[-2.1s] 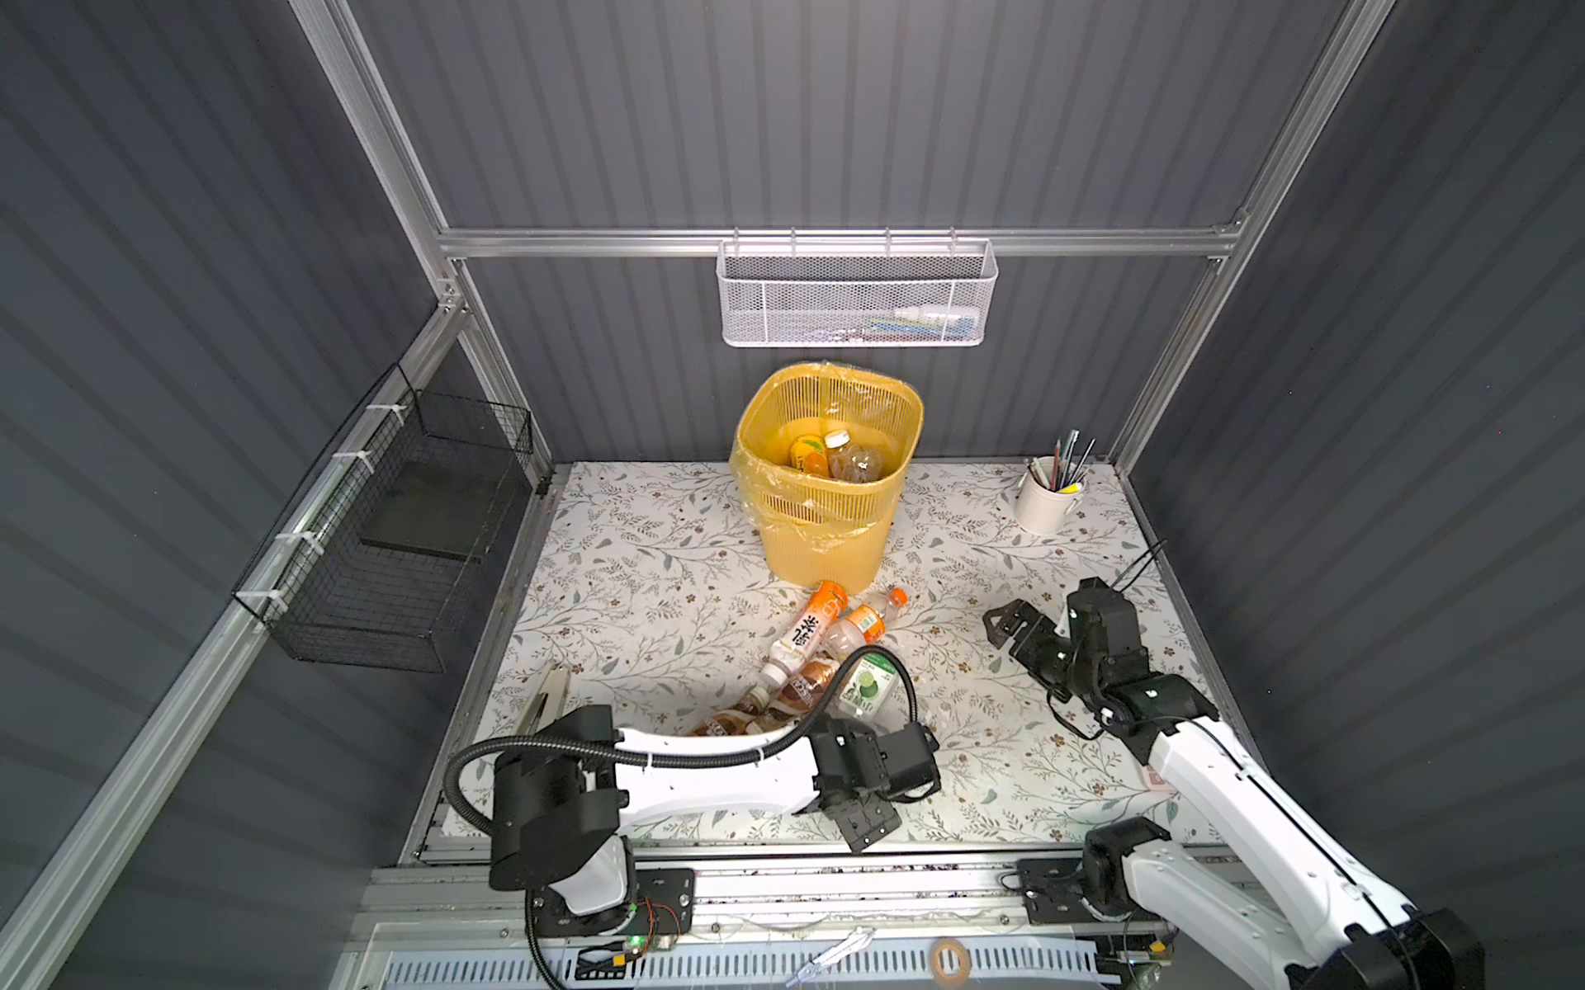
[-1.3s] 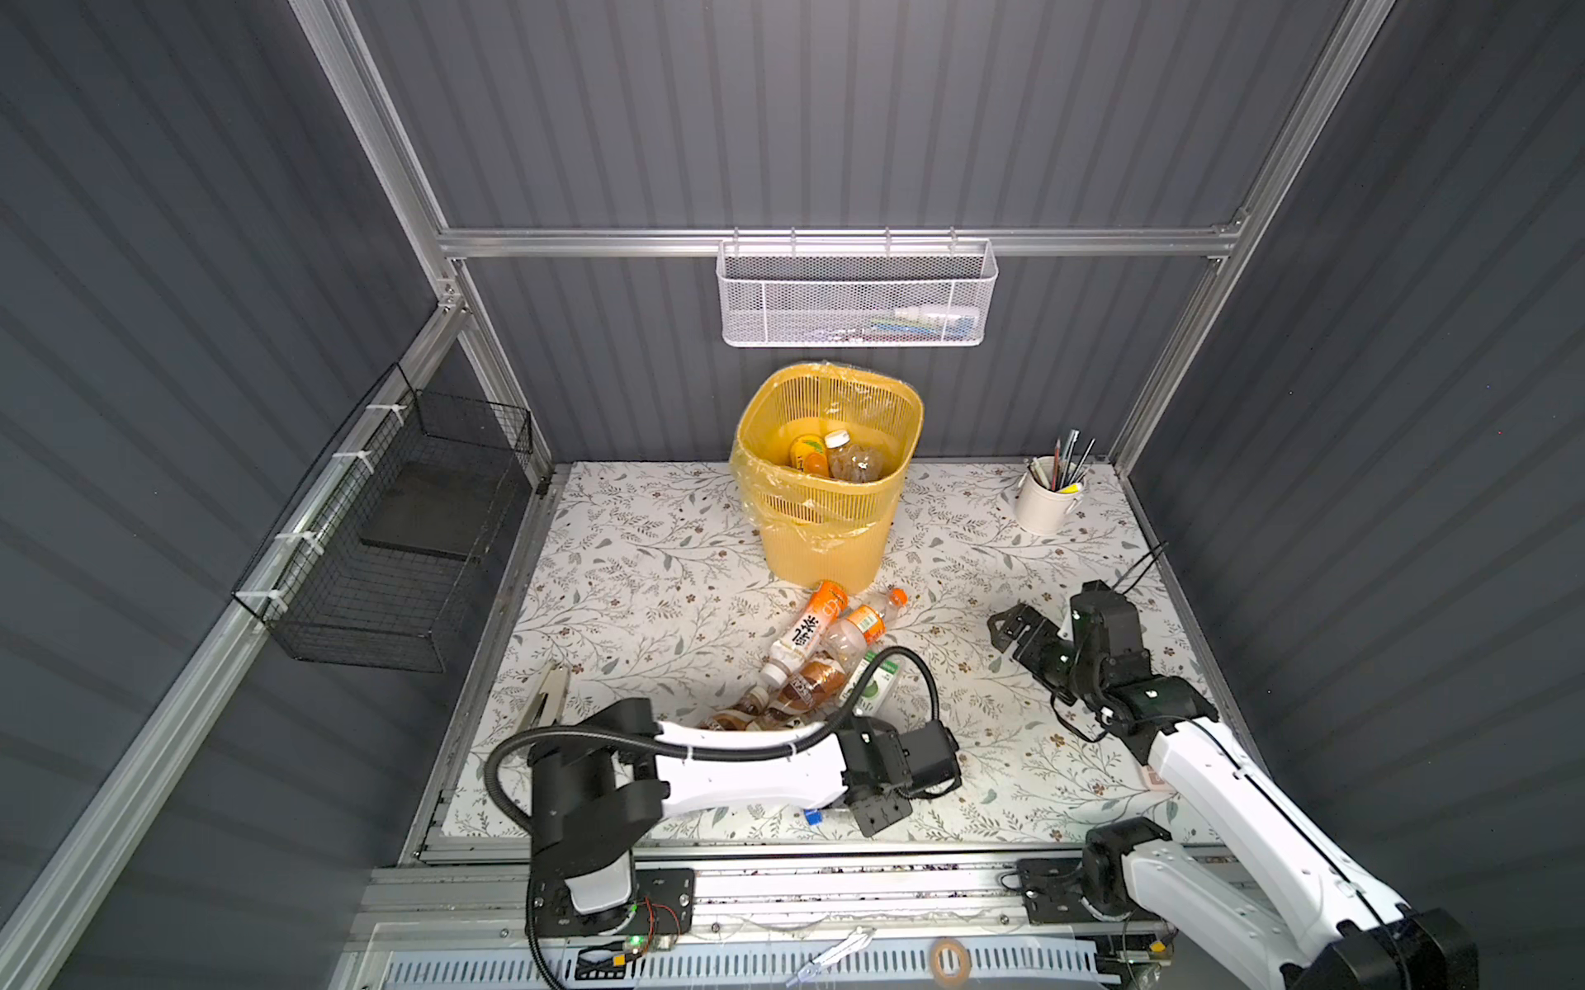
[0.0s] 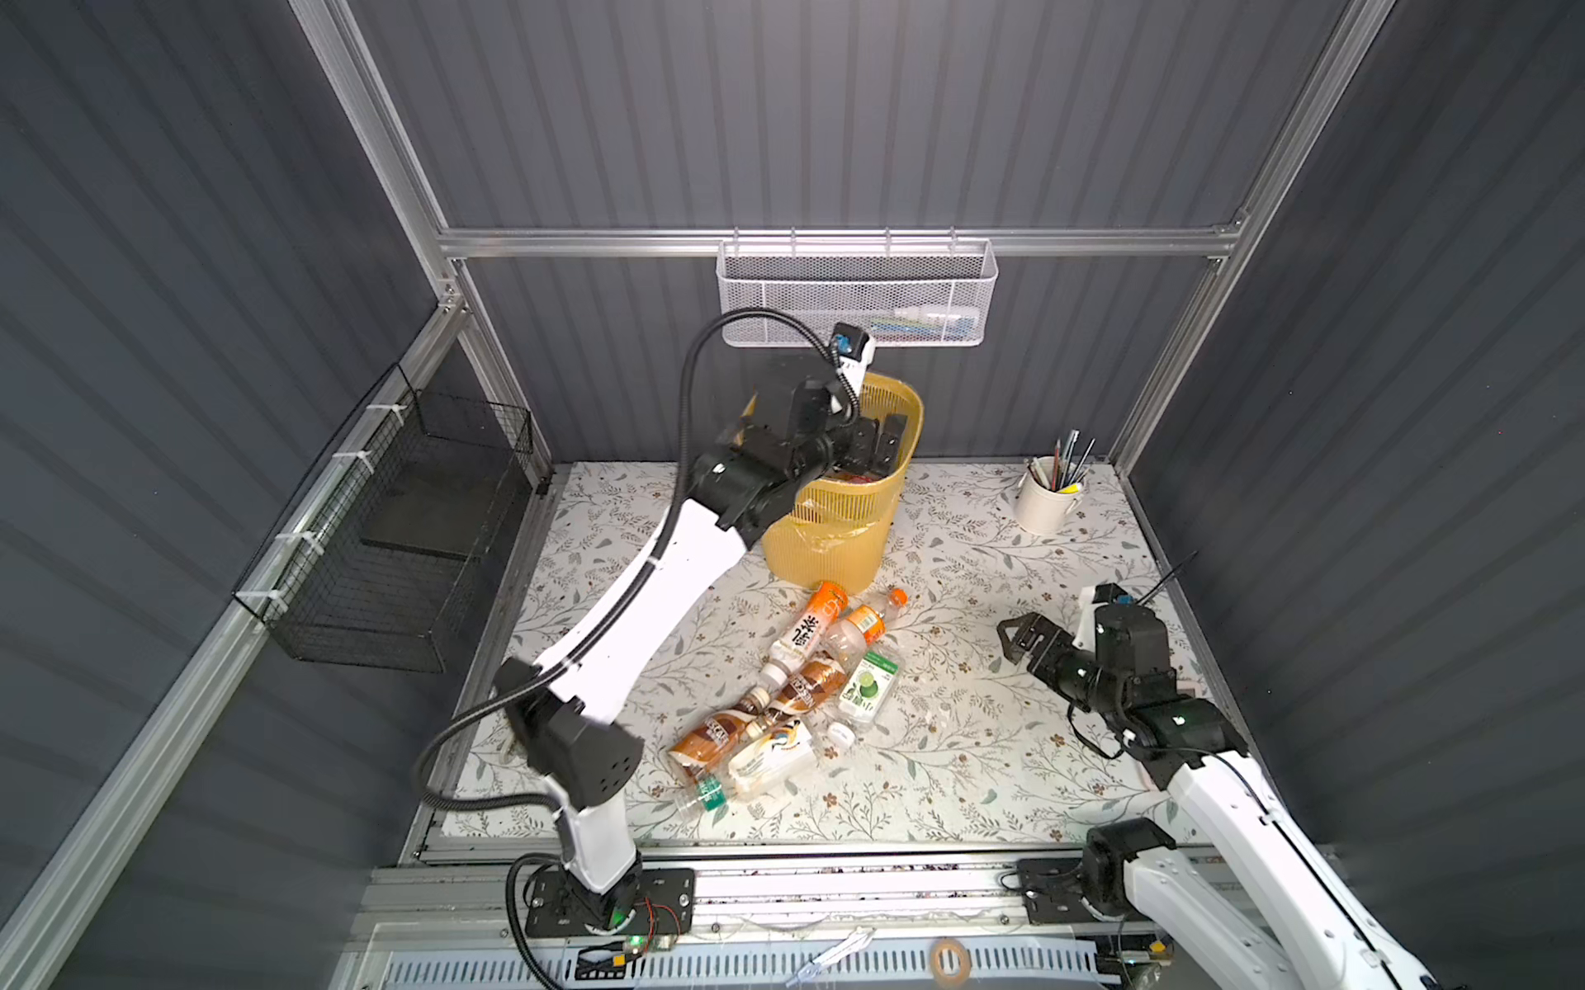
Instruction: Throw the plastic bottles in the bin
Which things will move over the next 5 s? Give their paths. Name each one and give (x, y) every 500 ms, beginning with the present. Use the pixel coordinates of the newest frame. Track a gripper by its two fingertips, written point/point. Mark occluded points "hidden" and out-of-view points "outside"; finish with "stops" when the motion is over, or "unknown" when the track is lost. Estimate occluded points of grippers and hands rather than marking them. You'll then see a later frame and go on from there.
green-label bottle with white cap: (864, 693) (864, 693) (864, 693) (864, 693) (864, 693) (868, 688) (895, 686) (913, 686) (919, 686) (958, 594) (980, 420)
left gripper: (859, 421)/(899, 421) (784, 507)/(817, 500) (765, 633)/(793, 648) (774, 714)/(796, 759) stops
right gripper: (1000, 626)/(1008, 656) (981, 630)/(992, 658) (955, 636)/(968, 662) (921, 644)/(936, 670) (865, 650)/(883, 689) (853, 659)/(882, 692) (880, 664)/(911, 691) (894, 665)/(929, 690) (899, 663)/(935, 687) (940, 578)/(972, 603) (966, 405)/(995, 435)

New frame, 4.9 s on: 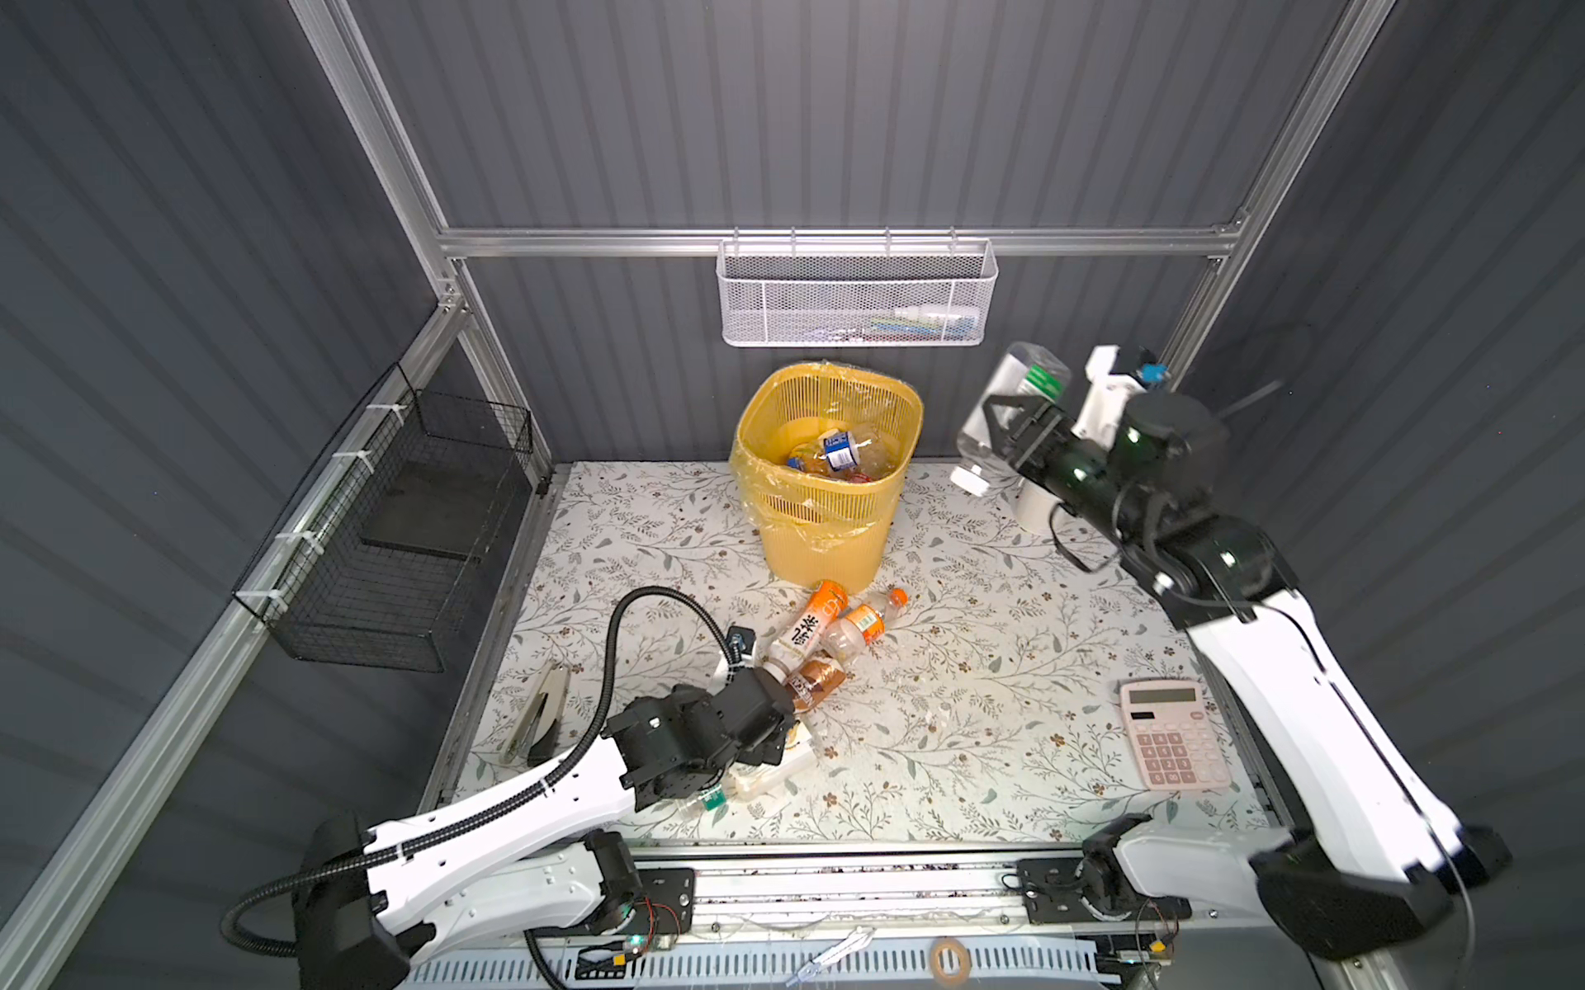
clear bottle with blue cap: (844, 453) (815, 445) (797, 454) (790, 458) (790, 458) (790, 458) (790, 458) hidden hidden hidden (790, 458)
green-label bottle with white cap: (1010, 411) (857, 458) stops
white-label bottle with green neck: (758, 770) (758, 770) (756, 768) (755, 770) (763, 785) (788, 785) (797, 701) (831, 553) (860, 429) stops
left gripper: (768, 708)/(788, 752) (778, 715)/(795, 757) (776, 736)/(802, 780) (778, 750)/(810, 794) (780, 760)/(817, 794) (792, 752)/(830, 775) (813, 671)/(844, 691) (843, 510)/(877, 518) (852, 379)/(890, 374) (786, 407)/(823, 394) (758, 535)/(787, 530)
right gripper: (988, 408)/(1020, 438) (879, 394)/(894, 423) (966, 505)/(977, 536) (1008, 569)/(1018, 599) (1008, 577)/(1018, 606) (1018, 579)/(1028, 611) (1036, 591)/(1044, 621) (1039, 598)/(1046, 629) (1038, 604)/(1046, 637) (1024, 606)/(1037, 639) (986, 611)/(1002, 640)

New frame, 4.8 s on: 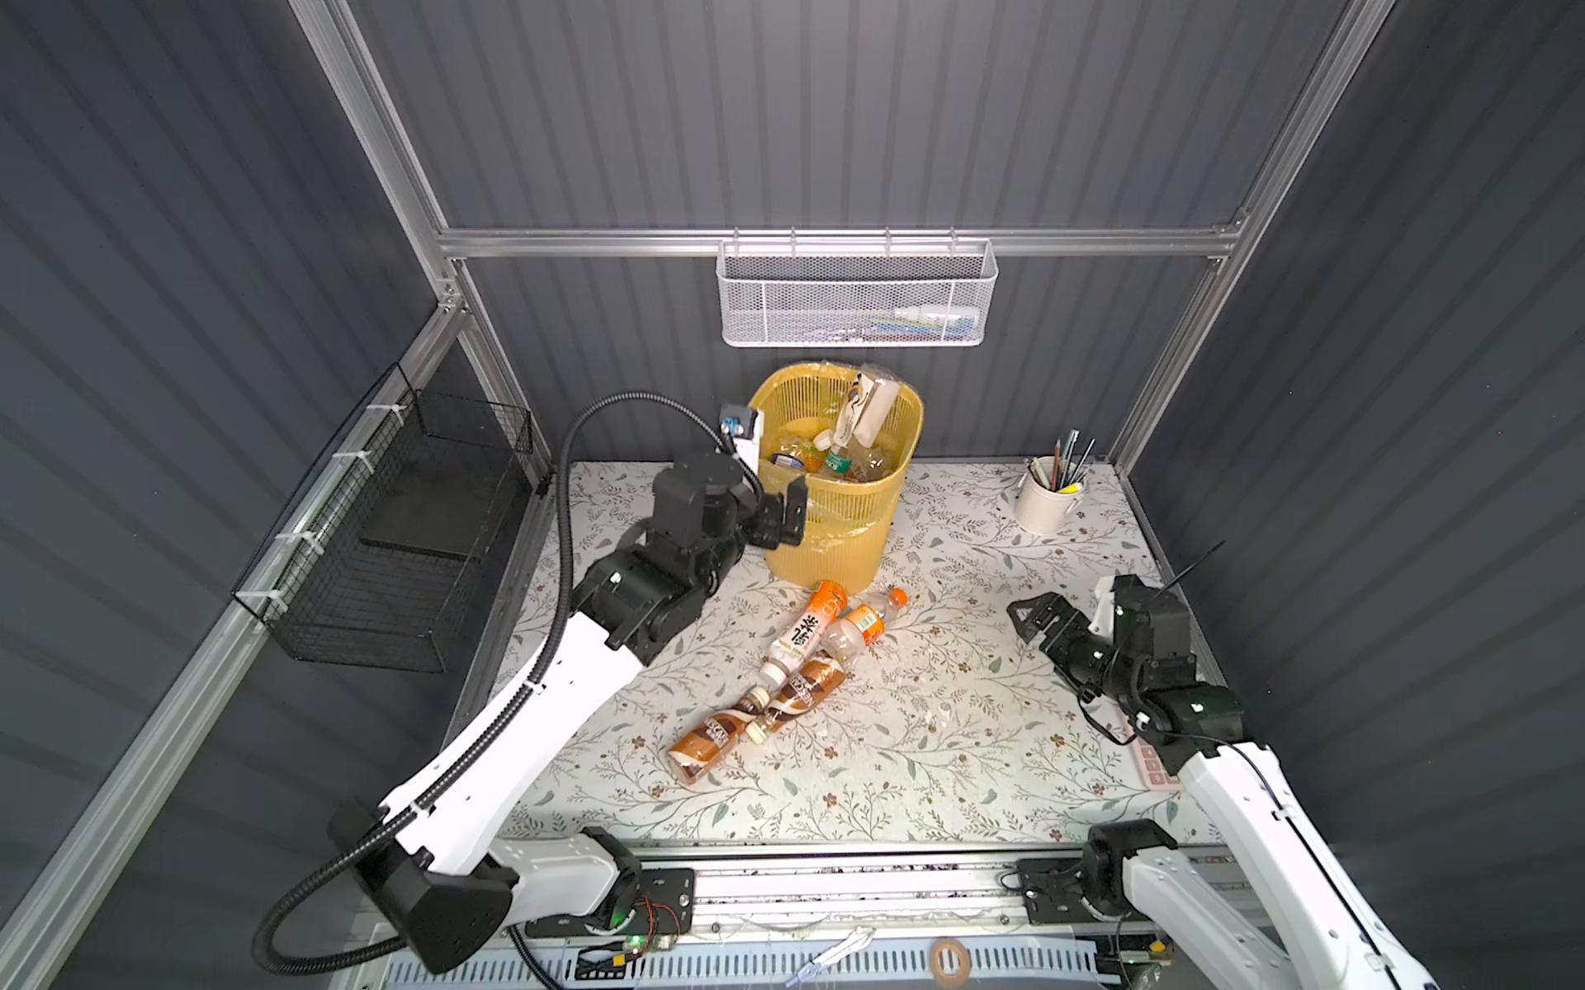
clear bottle with orange cap: (864, 624) (864, 624) (864, 624) (864, 624) (876, 627) (924, 630) (980, 477) (856, 439) (812, 459) stops
left gripper: (770, 490)/(802, 483) (739, 601)/(765, 602) (728, 655)/(751, 677) (723, 677)/(745, 707) (721, 681)/(743, 711) (721, 685)/(743, 714) (721, 686)/(743, 715) (722, 686)/(745, 715) (723, 686)/(745, 715) (755, 695)/(773, 736) (795, 686)/(814, 731)
right gripper: (1008, 606)/(1023, 639) (954, 617)/(971, 643) (897, 607)/(915, 635) (864, 601)/(884, 633) (866, 608)/(891, 635) (910, 614)/(934, 642) (963, 478)/(986, 511) (858, 399)/(875, 430) (903, 404)/(914, 439) (976, 554)/(984, 582) (992, 638)/(1002, 663)

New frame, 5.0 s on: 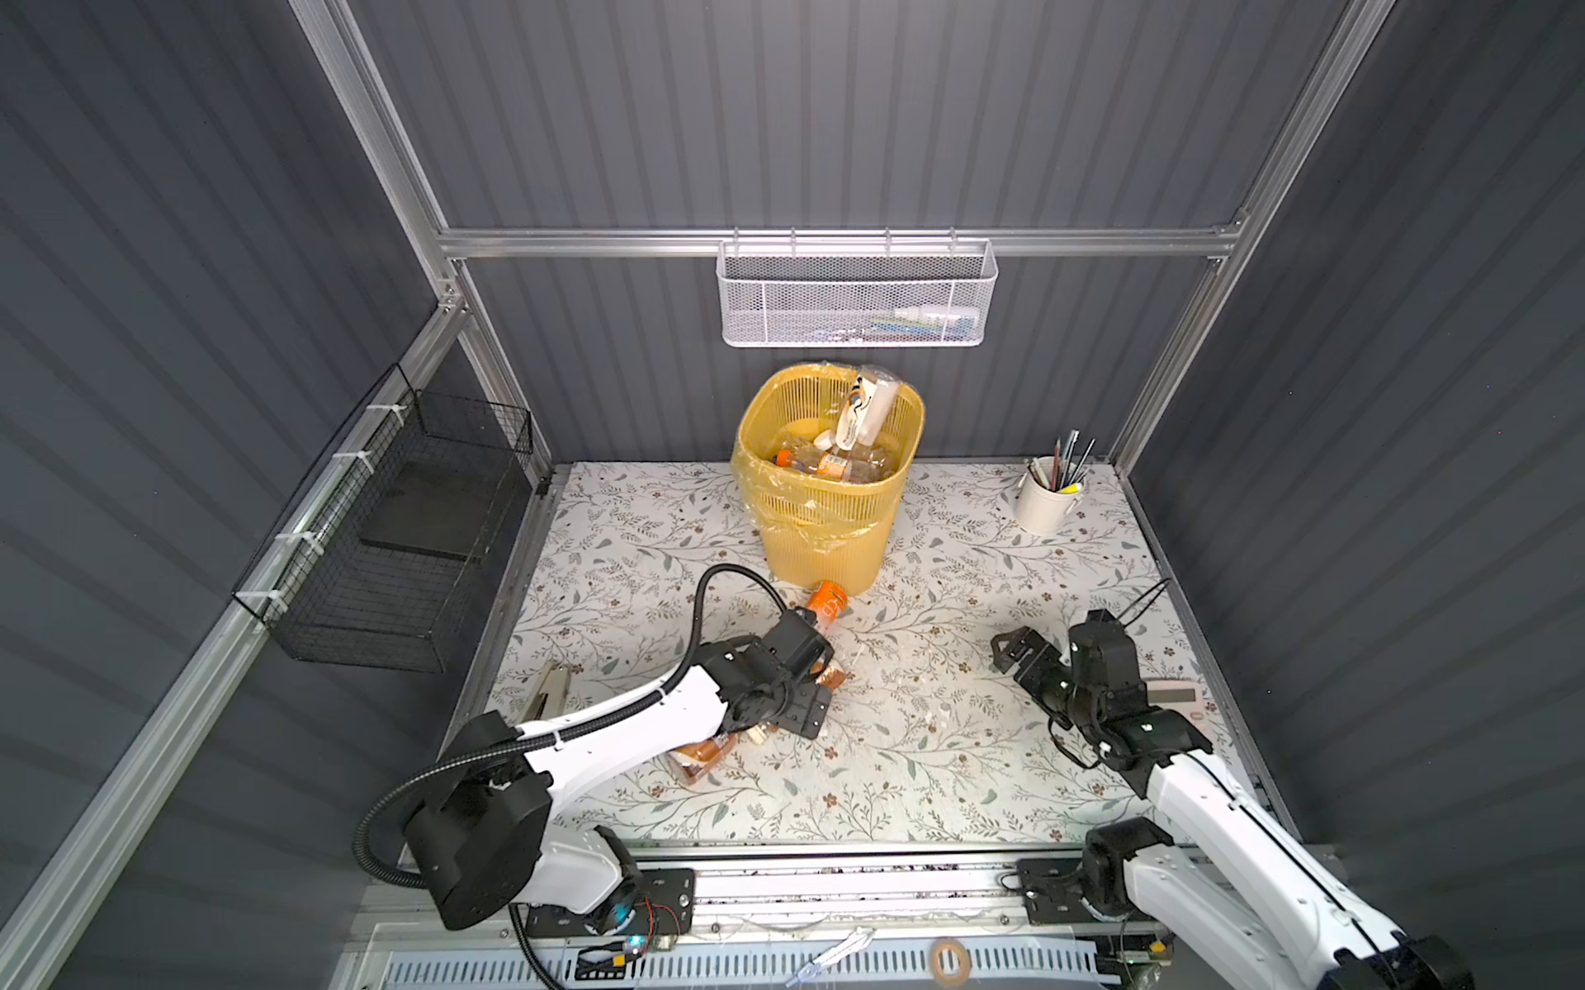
brown coffee bottle: (800, 693) (806, 698) (825, 698) (841, 672) (810, 569) (839, 407) (870, 459) stops
left gripper: (797, 686)/(817, 730) (813, 681)/(840, 722) (822, 681)/(849, 716) (825, 664)/(854, 689) (795, 581)/(829, 595) (822, 428)/(855, 438) (837, 445)/(867, 448) (750, 505)/(780, 497) (737, 671)/(758, 705) (744, 725)/(775, 763) (735, 745)/(769, 774)

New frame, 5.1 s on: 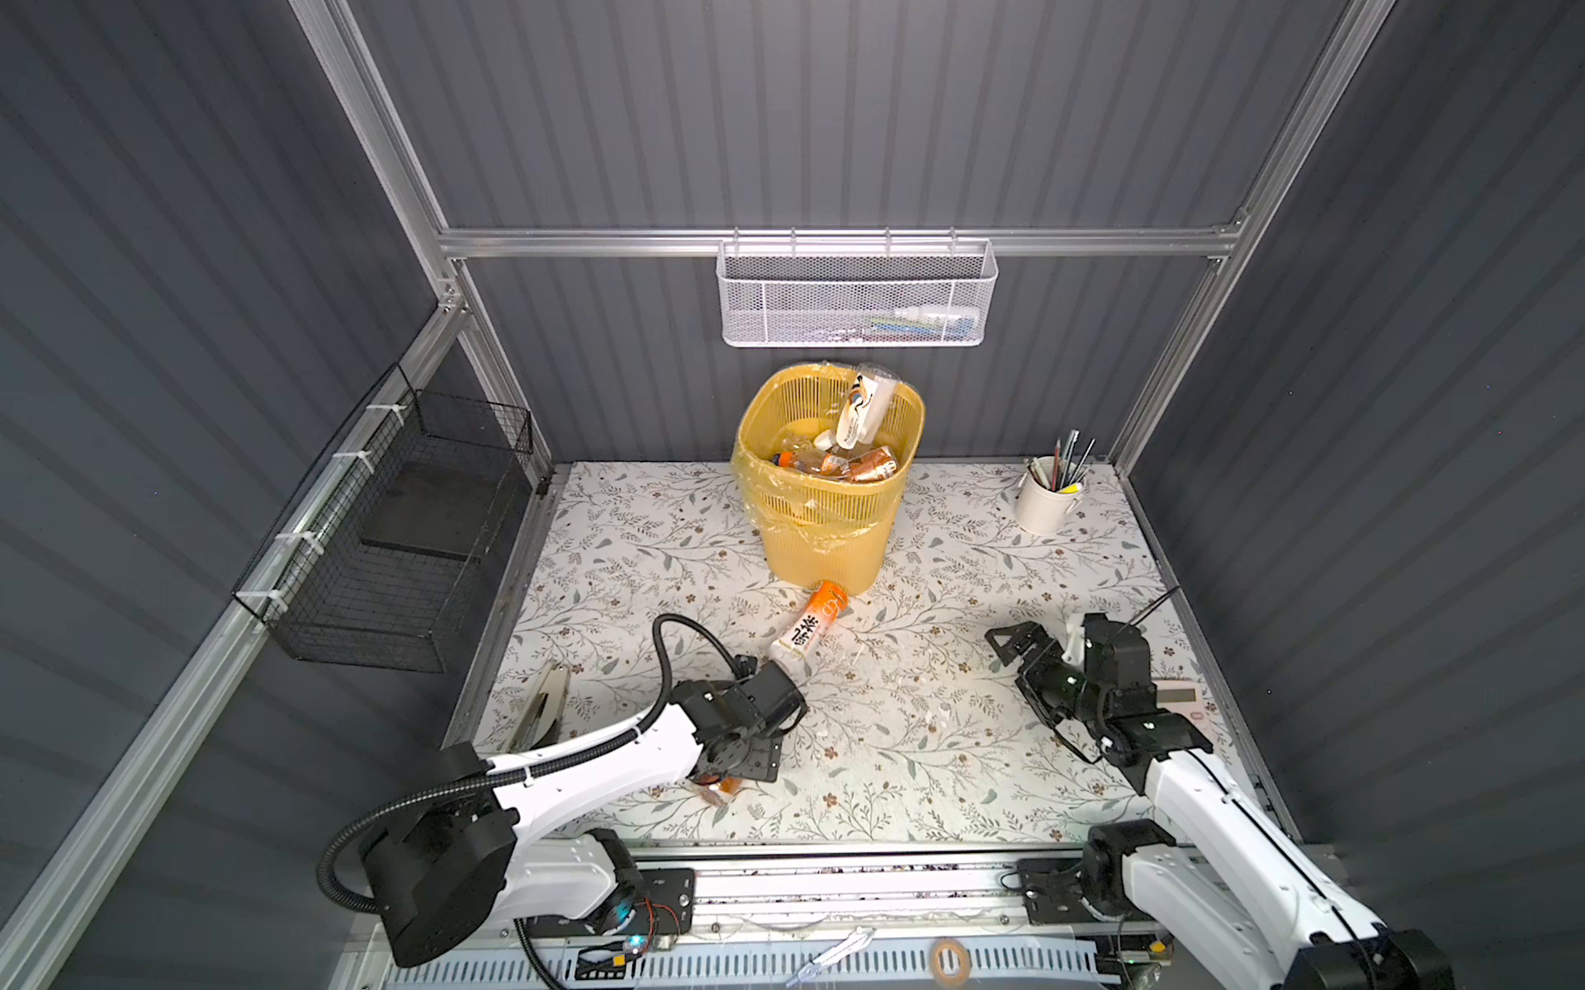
brown coffee bottle: (733, 755) (740, 757) (734, 591) (809, 390) (805, 441) (802, 456) stops
orange and white bottle: (805, 631) (805, 631) (805, 631) (805, 631) (805, 631) (805, 631) (805, 631) (806, 633) (823, 645) (859, 646) (842, 556)
left gripper: (733, 747)/(768, 775) (728, 752)/(763, 775) (719, 616)/(754, 622) (792, 422)/(824, 427) (793, 423)/(826, 421) (748, 514)/(777, 512) (692, 624)/(717, 624) (694, 659)/(714, 694) (696, 664)/(718, 701) stops
right gripper: (986, 634)/(1003, 661) (986, 631)/(1003, 661) (986, 631)/(1003, 661) (995, 633)/(1012, 668) (1002, 640)/(1017, 670) (934, 628)/(949, 658) (848, 612)/(863, 642) (795, 607)/(819, 643) (799, 625)/(836, 657) (846, 623)/(876, 651) (856, 525)/(872, 560)

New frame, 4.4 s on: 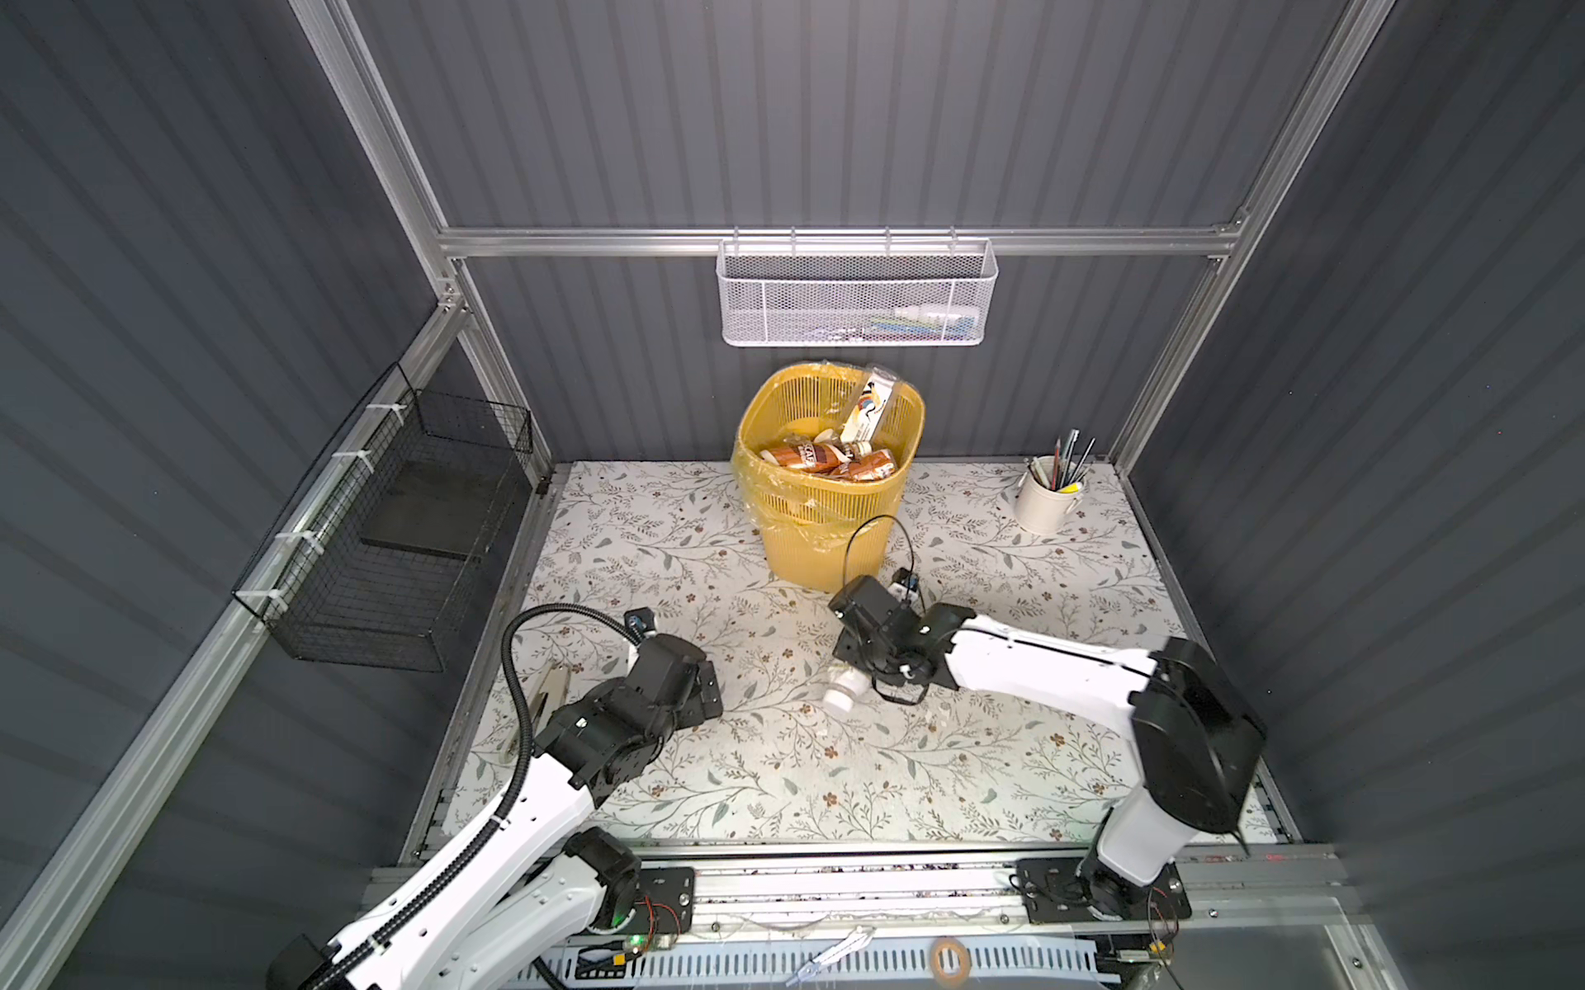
orange and white bottle: (862, 658) (844, 568) (826, 478) (820, 407) (820, 423) stops
left gripper: (696, 671)/(718, 708) (698, 673)/(720, 711) (699, 676)/(722, 713) (701, 678)/(723, 715) (697, 676)/(719, 713) (686, 659)/(707, 690) (692, 636)/(717, 651) (674, 601)/(699, 611) (655, 600)/(677, 604) stops
right gripper: (844, 636)/(877, 663) (854, 538)/(872, 572) (864, 440)/(868, 481) (898, 356)/(889, 407) (963, 453)/(959, 497) (1023, 580)/(1018, 622) stops

